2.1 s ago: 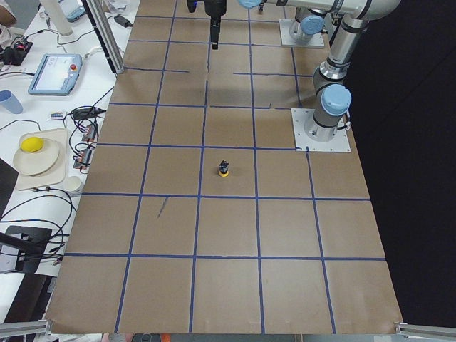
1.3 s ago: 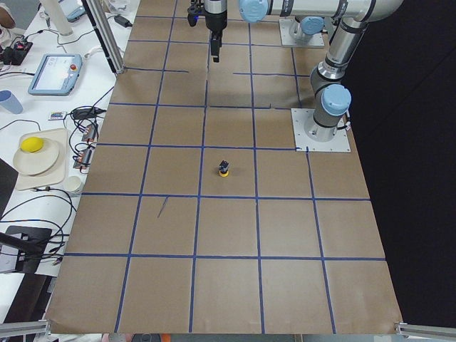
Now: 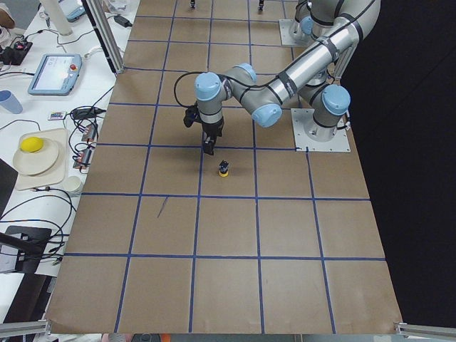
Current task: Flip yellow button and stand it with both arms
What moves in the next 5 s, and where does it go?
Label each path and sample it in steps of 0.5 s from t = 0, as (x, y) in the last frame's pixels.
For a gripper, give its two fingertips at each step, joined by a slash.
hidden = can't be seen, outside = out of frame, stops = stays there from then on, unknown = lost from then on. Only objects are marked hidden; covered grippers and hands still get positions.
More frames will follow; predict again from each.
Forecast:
yellow push button with black body: (224, 169) (224, 169) (224, 169) (224, 169) (222, 168) (222, 160) (225, 129) (229, 99) hidden hidden hidden
robot's left gripper: (213, 155)/(220, 138) (216, 171)/(224, 154) (221, 175)/(230, 159) (220, 176)/(229, 160) (220, 175)/(227, 162) (218, 168)/(222, 161) (222, 138)/(225, 130) (231, 96)/(233, 87) (231, 57)/(232, 48) (226, 25)/(226, 15) (228, 2)/outside

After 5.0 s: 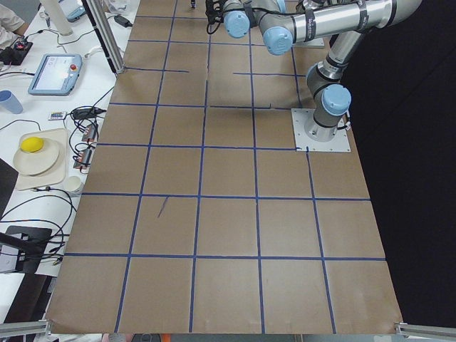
robot's left gripper: (228, 1)/outside outside outside outside outside outside outside outside (225, 7)/outside (220, 25)/(216, 1) (215, 43)/(215, 24)

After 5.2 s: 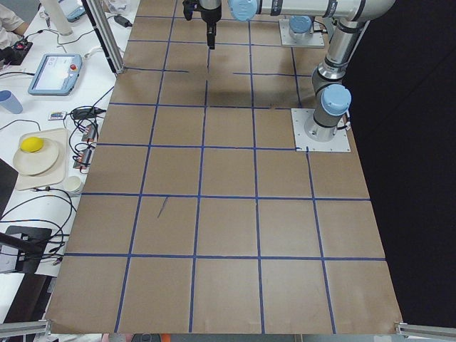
robot's left gripper: (212, 49)/(213, 32) (210, 53)/(213, 38) (210, 55)/(214, 42) stops
robot's right gripper: (222, 0)/outside outside outside outside outside (217, 2)/outside (218, 3)/(223, 1) (218, 3)/outside outside outside outside

